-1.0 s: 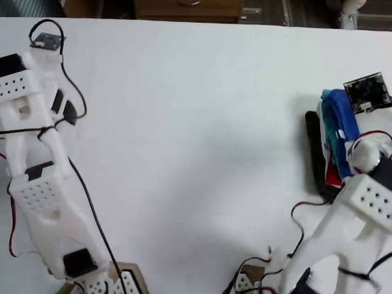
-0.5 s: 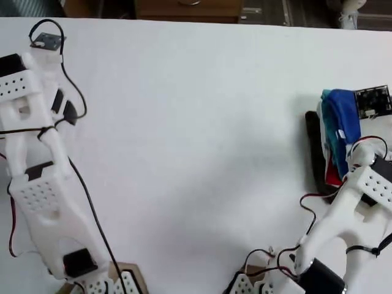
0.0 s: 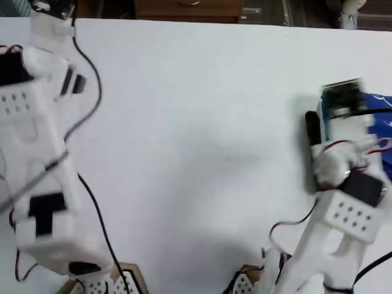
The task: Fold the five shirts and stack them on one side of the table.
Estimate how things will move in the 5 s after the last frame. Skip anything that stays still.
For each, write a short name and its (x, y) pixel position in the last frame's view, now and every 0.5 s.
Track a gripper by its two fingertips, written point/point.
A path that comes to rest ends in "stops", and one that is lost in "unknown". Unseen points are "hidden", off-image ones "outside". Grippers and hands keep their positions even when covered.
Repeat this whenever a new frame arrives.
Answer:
left gripper: (80, 88)/(72, 88) (97, 148)/(90, 147) (111, 200)/(105, 198) (115, 211)/(109, 209) (120, 213)/(113, 211) stops
right gripper: (336, 153)/(321, 156) (287, 178)/(276, 181) (253, 198)/(246, 203) (274, 204)/(266, 205) (272, 208)/(264, 208) stops

